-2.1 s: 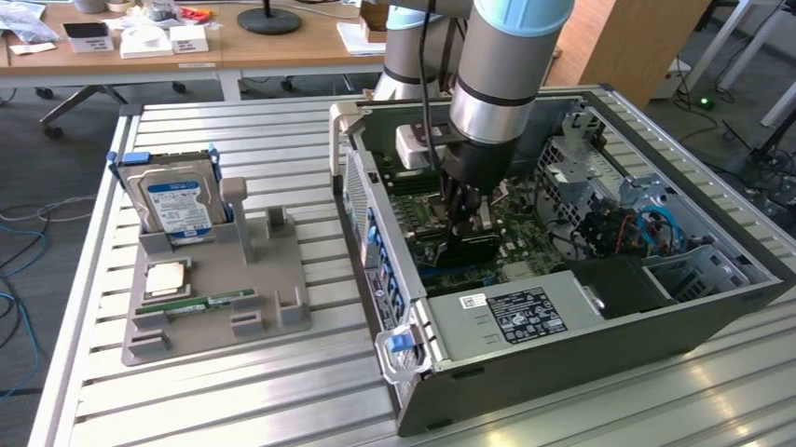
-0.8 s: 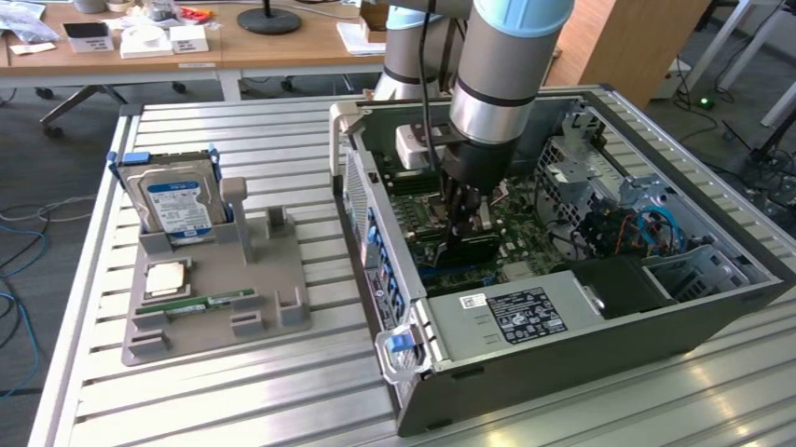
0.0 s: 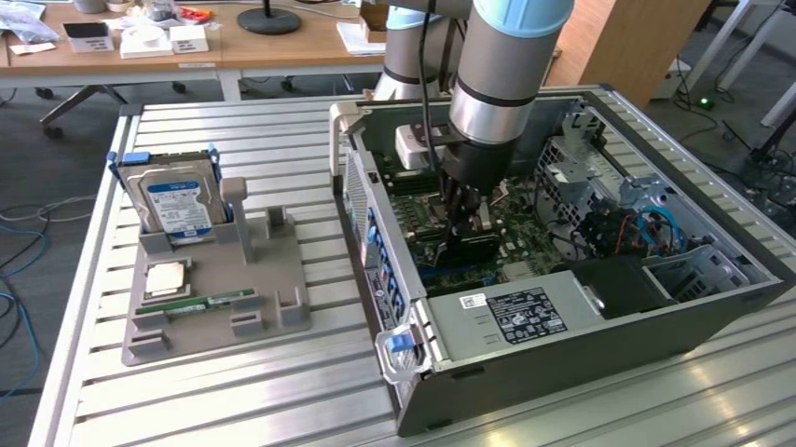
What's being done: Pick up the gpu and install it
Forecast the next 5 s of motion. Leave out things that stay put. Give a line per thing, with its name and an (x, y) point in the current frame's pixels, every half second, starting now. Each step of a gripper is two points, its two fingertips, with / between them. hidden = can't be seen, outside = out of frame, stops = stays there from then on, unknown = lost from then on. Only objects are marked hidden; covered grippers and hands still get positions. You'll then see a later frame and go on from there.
gripper: (452, 240)/(452, 240) (451, 240)/(452, 240) (451, 240)/(452, 240) (451, 240)/(452, 240) (452, 238)/(452, 238) (453, 234)/(453, 235) (454, 231)/(455, 231) (456, 226)/(456, 226) (459, 220)/(459, 221) (461, 215)/(461, 215) (463, 211)/(463, 212)

